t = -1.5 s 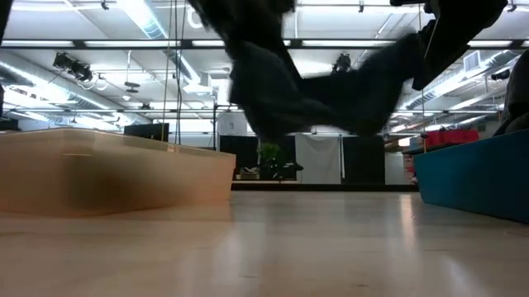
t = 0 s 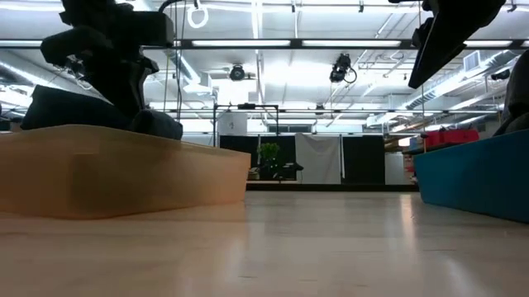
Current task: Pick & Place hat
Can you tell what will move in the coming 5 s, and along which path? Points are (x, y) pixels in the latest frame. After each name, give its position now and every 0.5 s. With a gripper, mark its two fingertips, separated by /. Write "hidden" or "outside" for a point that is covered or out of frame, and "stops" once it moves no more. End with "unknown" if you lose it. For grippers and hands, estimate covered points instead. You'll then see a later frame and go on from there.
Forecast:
robot's left gripper: (143, 124)/(141, 124) (159, 94)/(154, 92) outside (124, 20)/(122, 13) outside (120, 3)/outside (138, 53)/(136, 47) (141, 74)/(139, 68) (139, 88)/(136, 84) stops
robot's right gripper: (423, 64)/(414, 79) (418, 59)/(409, 75) outside outside/(422, 7) outside outside (450, 16)/(430, 33) (433, 57)/(422, 66) (425, 65)/(420, 69) stops

